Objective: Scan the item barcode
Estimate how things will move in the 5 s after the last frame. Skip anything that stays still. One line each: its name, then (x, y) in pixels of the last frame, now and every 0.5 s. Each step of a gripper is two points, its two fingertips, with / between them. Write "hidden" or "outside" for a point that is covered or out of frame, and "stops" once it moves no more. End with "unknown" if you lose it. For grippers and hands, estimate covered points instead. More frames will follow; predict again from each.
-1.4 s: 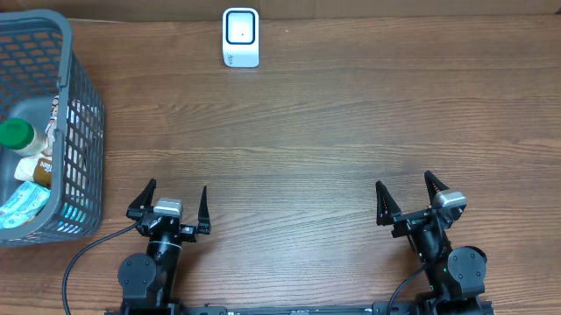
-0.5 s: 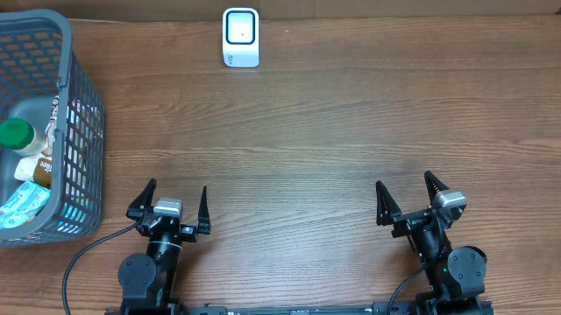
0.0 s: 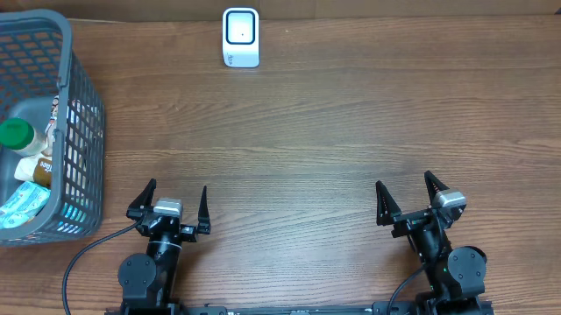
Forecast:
robot's left gripper: (155, 181)/(203, 187) (155, 181)/(203, 187) (155, 181)/(203, 187) (155, 181)/(203, 187) (156, 181)/(204, 187) (147, 177)/(198, 183) (146, 155)/(197, 157) (156, 132)/(205, 128) (127, 108)/(175, 92) outside/(28, 69) outside/(9, 105)

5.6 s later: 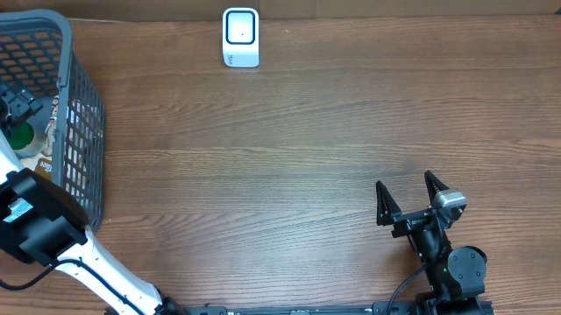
jar with green lid: (22, 137) (22, 137) (22, 137) (22, 137) (21, 135) (14, 123) (4, 69) (90, 31) (203, 70) (257, 94) (295, 110)
robot's left gripper: outside/(32, 113) outside/(35, 126) (2, 155)/(40, 129) (2, 147)/(37, 121) (14, 148)/(39, 130) (6, 143)/(30, 126) outside/(5, 48) (66, 39)/(103, 25) (200, 73)/(230, 70) (260, 101)/(286, 103) (295, 114)/(318, 120)

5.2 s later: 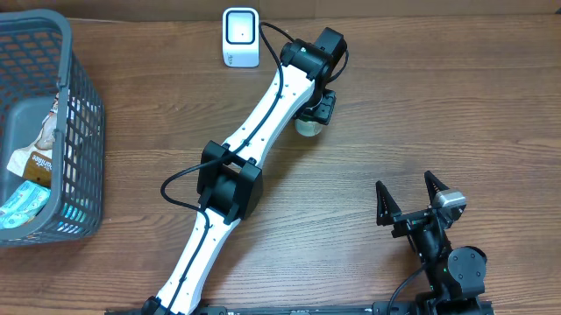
jar with green lid: (310, 116) (316, 120) (334, 134) (344, 144) (339, 147) stops
robot's left gripper: (297, 111)/(321, 117) (298, 113)/(322, 118) (329, 131)/(353, 140) (332, 136)/(355, 145) (328, 142)/(354, 153) (324, 143)/(358, 158) (312, 117)/(351, 129) (249, 64)/(302, 68) (78, 65)/(136, 41) outside/(10, 86) outside/(37, 114)

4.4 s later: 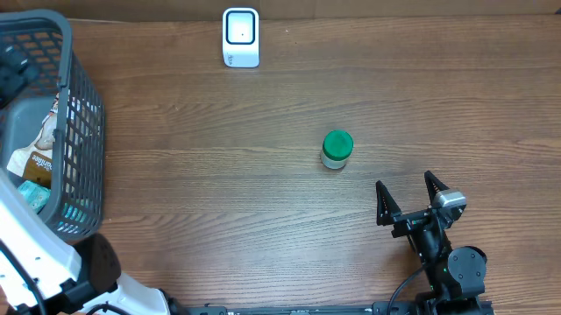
cream and brown snack pouch: (47, 143) (47, 143) (47, 143) (47, 143) (47, 143) (47, 134) (29, 98) (29, 66) (155, 105) (191, 124) (227, 144)
robot's left gripper: outside/(20, 70) outside/(26, 113) (21, 148)/(67, 133) (36, 153)/(81, 147) (52, 156)/(72, 153) (50, 154)/(61, 152) outside/(4, 112) outside/(1, 92) (173, 144)/(183, 141) (223, 166)/(232, 164) (238, 171)/(246, 169)

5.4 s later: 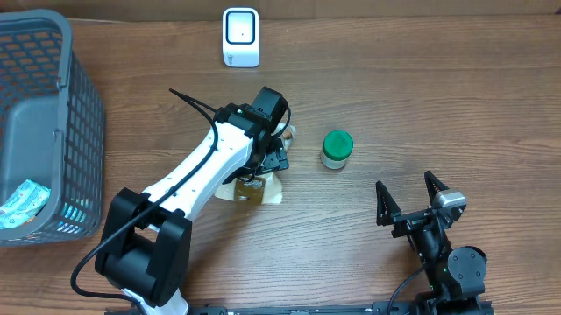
robot's left gripper: (234, 174)/(273, 164) (241, 163)/(283, 154) (246, 117)/(293, 114) (203, 91)/(248, 88) (65, 91)/(122, 62) outside/(3, 124) outside/(21, 150) outside/(32, 167) (1, 204)/(38, 172) (22, 214)/(55, 190) (36, 201)/(37, 200)

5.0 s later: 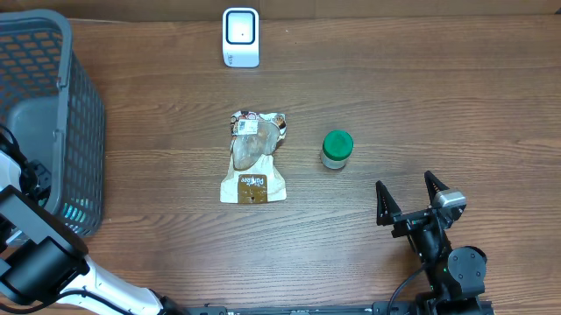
teal packet: (25, 203) (23, 198) (7, 114) (66, 91) hidden (209, 174) (209, 179) (211, 184) stops
robot's left gripper: (36, 201)/(37, 200) (33, 199)/(34, 198) outside/(1, 116) (76, 112)/(78, 111) (202, 156)/(204, 156) (218, 177)/(219, 178) (221, 183)/(222, 183) (208, 177)/(242, 180) (174, 107)/(227, 107) outside/(20, 124) outside/(12, 156)

